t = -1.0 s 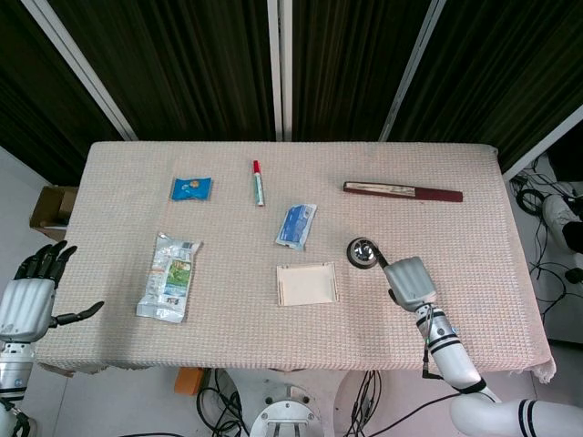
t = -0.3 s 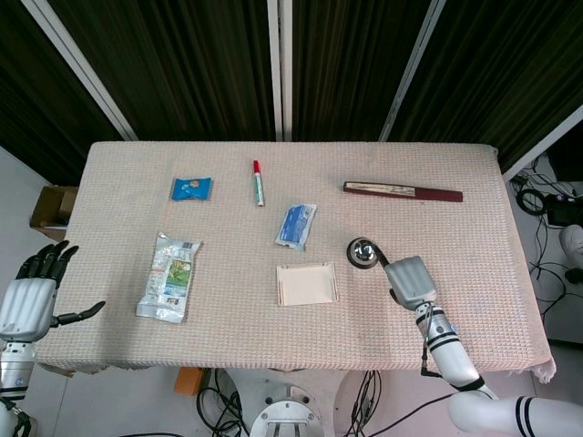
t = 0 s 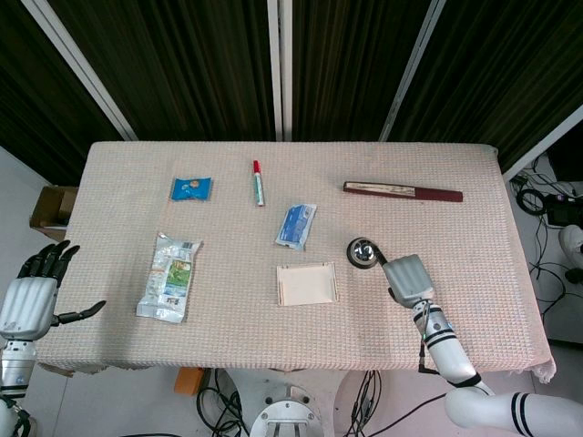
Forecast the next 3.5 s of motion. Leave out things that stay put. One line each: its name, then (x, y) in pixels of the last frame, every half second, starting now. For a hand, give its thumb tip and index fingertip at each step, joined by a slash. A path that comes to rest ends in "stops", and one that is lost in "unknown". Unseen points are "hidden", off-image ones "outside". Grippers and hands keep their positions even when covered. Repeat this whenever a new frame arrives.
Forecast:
right hand: (393, 286)/(373, 246) (389, 285)/(369, 247) (386, 283)/(368, 249) (385, 284)/(366, 246) (390, 288)/(368, 247) (385, 282)/(371, 252) (389, 288)/(370, 248) (467, 303)/(473, 250)

